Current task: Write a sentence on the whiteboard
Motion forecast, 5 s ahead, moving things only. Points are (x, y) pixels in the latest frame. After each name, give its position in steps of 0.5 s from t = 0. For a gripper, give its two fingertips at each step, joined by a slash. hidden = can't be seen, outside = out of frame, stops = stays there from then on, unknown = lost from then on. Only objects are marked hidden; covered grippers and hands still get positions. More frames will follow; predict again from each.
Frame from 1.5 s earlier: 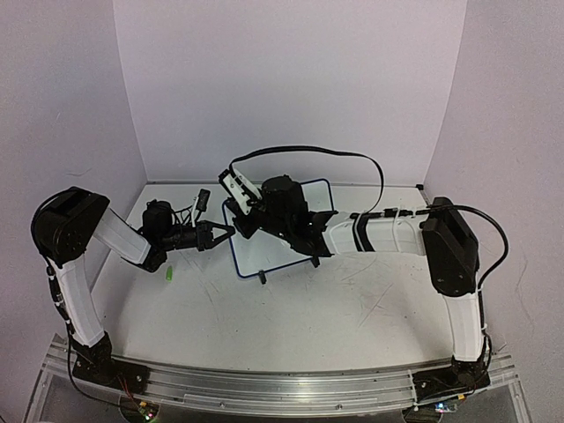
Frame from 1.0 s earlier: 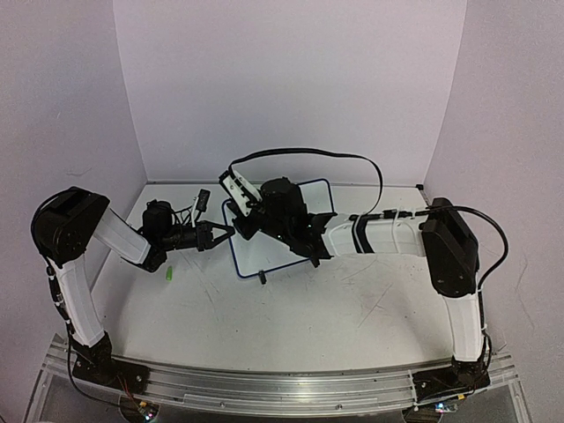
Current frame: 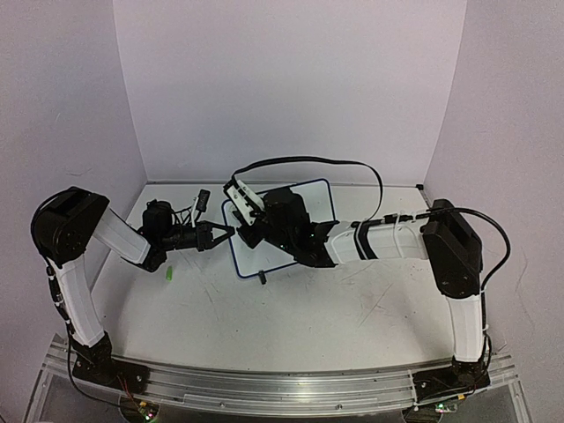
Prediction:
green marker: (236, 218) (235, 219) (234, 221) (231, 217) (247, 204) (242, 205) (241, 212) (239, 206) stops
right gripper: (233, 214)/(238, 211) (232, 216)/(237, 212) (231, 218)/(236, 214) (227, 213)/(232, 210) (243, 200)/(248, 197) (238, 201)/(243, 198) (236, 209)/(241, 206) (234, 202)/(240, 199) stops

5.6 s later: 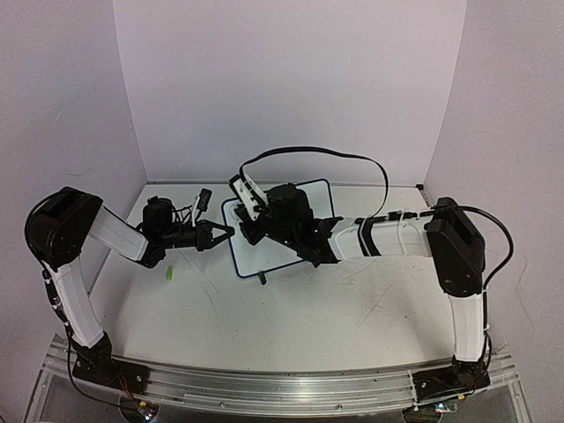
green marker: (239, 215) (240, 219) (246, 216) (238, 202) (237, 206) (237, 209) (244, 210) (248, 209) (245, 206) (245, 207) (246, 211)
right gripper: (234, 211)/(240, 208) (235, 216)/(241, 213) (242, 212)/(248, 210) (234, 197)/(239, 195) (233, 202)/(238, 199) (233, 205)/(238, 202) (239, 207)/(245, 204) (243, 206)/(249, 203) (241, 201)/(246, 199) (240, 203)/(245, 200) (241, 208)/(247, 205)

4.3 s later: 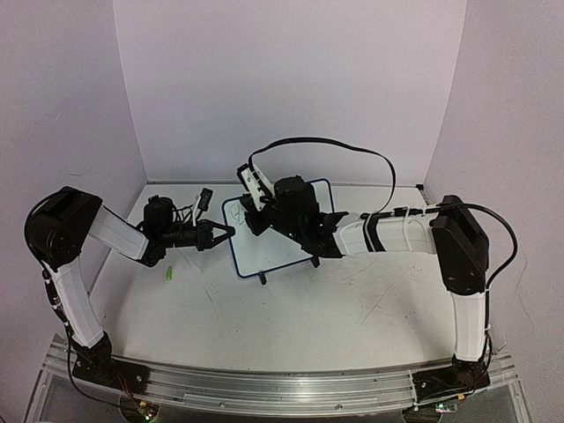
green marker: (244, 205) (245, 210) (246, 214) (247, 216) (246, 208) (252, 208) (256, 205) stops
right gripper: (240, 201)/(245, 198) (241, 206)/(246, 203) (242, 210)/(247, 208) (242, 212)/(248, 210) (242, 204)/(248, 202) (248, 204)/(253, 201) (252, 201)/(257, 198) stops

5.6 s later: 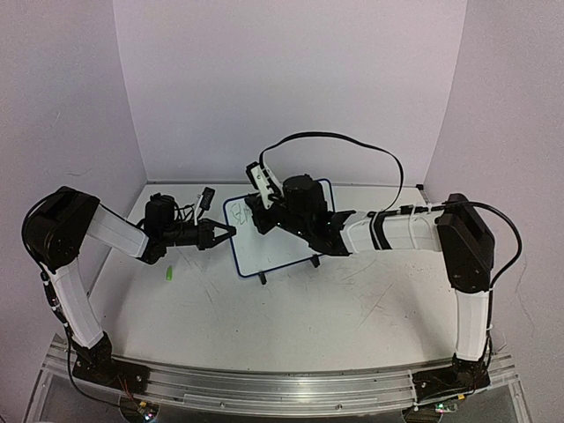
right gripper: (244, 200)/(249, 197) (248, 204)/(253, 201) (251, 208)/(256, 205) (249, 201)/(255, 198) (252, 205)/(257, 202) (250, 204)/(255, 201) (249, 202)/(254, 199) (251, 200)/(256, 197) (253, 201)/(259, 199) (255, 204)/(260, 201) (254, 206)/(259, 204)

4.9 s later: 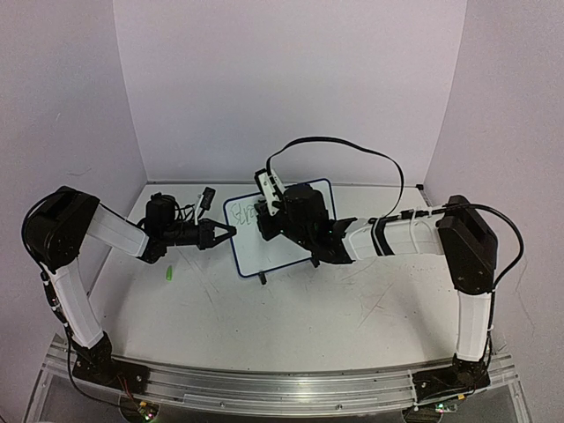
green marker: (257, 210) (256, 210) (258, 210) (266, 202) (264, 201) (262, 201) (262, 203) (262, 209) (261, 210) (261, 202) (262, 199)
right gripper: (254, 206)/(259, 204) (252, 206)/(257, 204) (255, 206)/(260, 204) (263, 198)/(268, 196) (260, 197)/(266, 195) (258, 197)/(264, 195) (258, 198)/(264, 197) (258, 205)/(264, 203) (257, 206)/(263, 204) (257, 198)/(263, 196) (259, 195)/(265, 193)

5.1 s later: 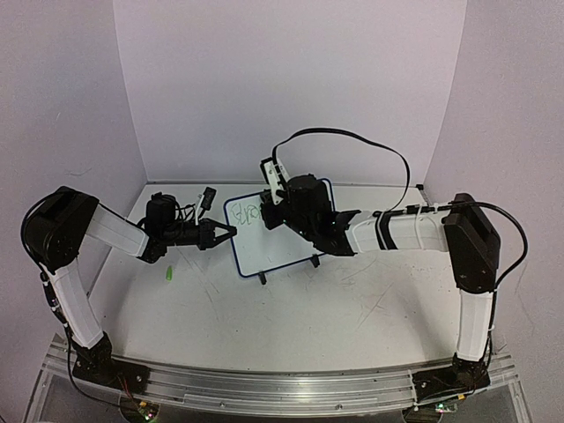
green marker: (263, 199) (266, 205) (270, 206) (275, 201) (277, 203) (276, 202) (275, 200) (272, 199) (270, 202) stops
right gripper: (260, 195)/(265, 193) (263, 201)/(268, 199) (267, 202)/(272, 200) (272, 197)/(277, 195) (273, 198)/(278, 196) (273, 198)/(278, 196) (271, 195)/(277, 194) (269, 194)/(274, 192) (266, 197)/(271, 196) stops

